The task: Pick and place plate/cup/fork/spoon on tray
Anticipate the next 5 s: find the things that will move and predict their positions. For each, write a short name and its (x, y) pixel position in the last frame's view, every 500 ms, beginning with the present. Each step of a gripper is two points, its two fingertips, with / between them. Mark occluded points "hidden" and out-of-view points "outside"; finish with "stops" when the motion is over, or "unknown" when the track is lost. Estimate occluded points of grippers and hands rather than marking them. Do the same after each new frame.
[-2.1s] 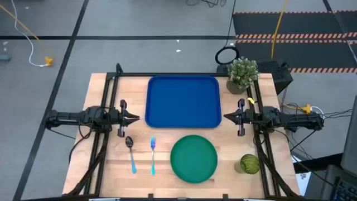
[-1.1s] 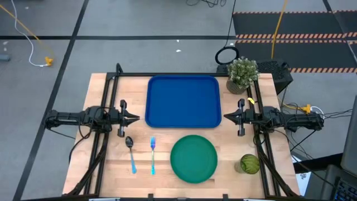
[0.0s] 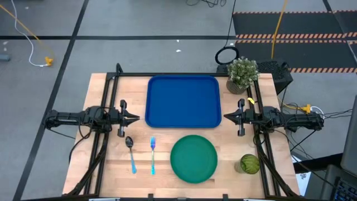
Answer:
robot's left gripper: (140, 118)/(140, 119) (140, 118)/(140, 119) (140, 118)/(140, 119) (139, 117)/(139, 119) (139, 116)/(139, 117) (141, 117)/(141, 117) (147, 118)/(147, 118) (160, 123)/(160, 123) (167, 138)/(167, 138) stops
robot's right gripper: (224, 116)/(224, 116) (224, 116)/(224, 116) (224, 116)/(224, 116) (224, 116)/(224, 116) (224, 116)/(224, 116) (224, 116)/(224, 116) (224, 116)/(224, 116) (224, 115)/(224, 115) (229, 115)/(229, 115) (227, 114)/(227, 114) (228, 135)/(228, 135)

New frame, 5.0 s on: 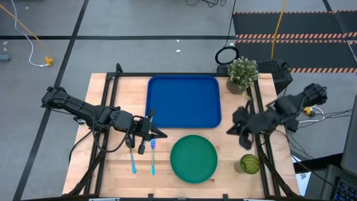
green translucent cup: (247, 164) (247, 164) (247, 164) (247, 161) (247, 161) (247, 160) (247, 159) (246, 158) (246, 156) (221, 138) (196, 120)
robot's left gripper: (168, 136)/(168, 137) (168, 133)/(168, 133) (168, 132)/(168, 133) (167, 133)/(167, 134) (167, 133)/(167, 134) (167, 133)/(167, 134) (167, 133)/(167, 134) (167, 133)/(167, 134) (168, 132)/(168, 133) (169, 124)/(169, 128) (173, 112)/(176, 125)
robot's right gripper: (228, 135)/(228, 135) (243, 166)/(243, 165) (246, 181)/(248, 176) (248, 177)/(249, 170) (251, 176)/(253, 170) (250, 172)/(251, 165) (249, 172)/(249, 168) (249, 170)/(249, 168) (247, 162)/(247, 162) (228, 138)/(228, 138) (201, 124)/(201, 124)

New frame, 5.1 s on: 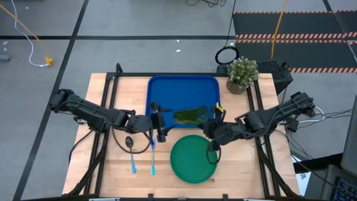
green translucent cup: (191, 116) (187, 117) (186, 116) (185, 115) (184, 113) (183, 113) (182, 114) (181, 116) (180, 116) (182, 119) (188, 124)
robot's left gripper: (173, 110)/(177, 125) (176, 110)/(179, 125) (177, 111)/(180, 126) (175, 112)/(179, 127) (174, 110)/(178, 125) (176, 110)/(179, 126) (178, 110)/(180, 123) (176, 112)/(178, 125) (174, 112)/(175, 126) (178, 113)/(179, 128) (189, 116)/(189, 131)
robot's right gripper: (199, 124)/(199, 124) (195, 125)/(195, 125) (193, 123)/(193, 123) (191, 122)/(191, 122) (189, 120)/(189, 120) (187, 120)/(187, 120) (187, 120)/(187, 120) (187, 123)/(187, 117) (196, 126)/(197, 111) (200, 133)/(201, 117) (195, 130)/(195, 115)

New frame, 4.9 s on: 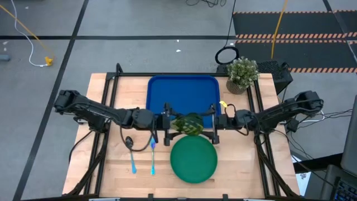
green translucent cup: (187, 124) (192, 122) (197, 122) (200, 120) (201, 119) (200, 119) (201, 118) (199, 117) (197, 117) (198, 119) (198, 122)
robot's left gripper: (187, 116)/(187, 131) (191, 116)/(191, 130) (197, 116)/(197, 131) (201, 115)/(200, 129) (201, 114)/(200, 128) (200, 112)/(201, 128) (191, 109)/(192, 127) (175, 106)/(178, 124) (189, 114)/(187, 133) (196, 120)/(191, 136) (194, 126)/(191, 132)
robot's right gripper: (196, 130)/(195, 115) (197, 131)/(195, 113) (196, 131)/(195, 112) (195, 130)/(194, 112) (188, 130)/(188, 112) (188, 129)/(189, 113) (190, 128)/(191, 113) (192, 125)/(192, 112) (195, 134)/(192, 122) (198, 138)/(194, 127) (198, 138)/(194, 127)

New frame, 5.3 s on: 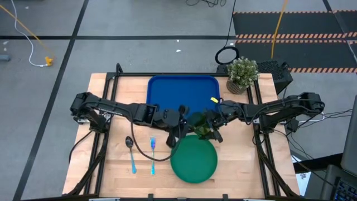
green translucent cup: (199, 124) (197, 123) (196, 122) (185, 109) (174, 91) (165, 69) hidden hidden hidden hidden (157, 79)
robot's left gripper: (194, 128)/(193, 130) (191, 130)/(191, 130) (188, 127)/(188, 128) (178, 121)/(178, 121) (169, 101)/(169, 101) (163, 77)/(163, 77) (154, 74)/(154, 75) (158, 83)/(158, 83) (159, 82)/(160, 83) (159, 80)/(160, 81) (159, 79)/(160, 82)
robot's right gripper: (198, 138)/(193, 127) (197, 138)/(192, 124) (199, 139)/(195, 125) (200, 137)/(197, 122) (199, 127)/(199, 111) stops

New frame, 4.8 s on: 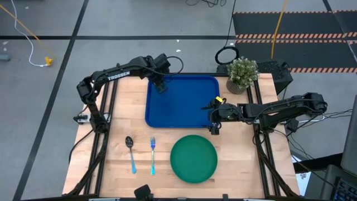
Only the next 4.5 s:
robot's left gripper: (159, 80)/(160, 81) (158, 76)/(161, 80) (159, 74)/(162, 80) (171, 100)/(172, 108) (177, 121)/(178, 129) (175, 135)/(176, 143) (175, 144)/(175, 152) (178, 145)/(178, 153) (178, 147)/(178, 154) (179, 141)/(180, 149)
robot's right gripper: (200, 124)/(201, 109) (200, 124)/(201, 109) (200, 125)/(201, 110) (202, 128)/(203, 113) (206, 142)/(205, 127) (213, 169)/(207, 152) (212, 180)/(205, 163) (213, 180)/(207, 169) (209, 176)/(208, 174) (211, 179)/(210, 179)

